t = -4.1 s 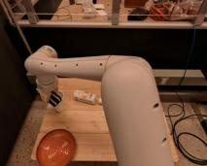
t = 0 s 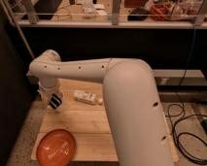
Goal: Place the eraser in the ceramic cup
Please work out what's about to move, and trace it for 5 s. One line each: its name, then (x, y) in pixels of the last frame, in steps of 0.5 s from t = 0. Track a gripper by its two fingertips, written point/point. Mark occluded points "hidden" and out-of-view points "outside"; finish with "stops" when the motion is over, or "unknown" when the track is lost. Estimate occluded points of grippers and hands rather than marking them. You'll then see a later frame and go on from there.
black and white striped eraser: (55, 101) (55, 102) (55, 102) (57, 100) (58, 98) (60, 96) stops
robot gripper: (49, 104)/(57, 96) (48, 104)/(57, 96) (48, 104)/(57, 96) (50, 103)/(59, 94) (51, 101)/(60, 93) (52, 100)/(61, 92) stops

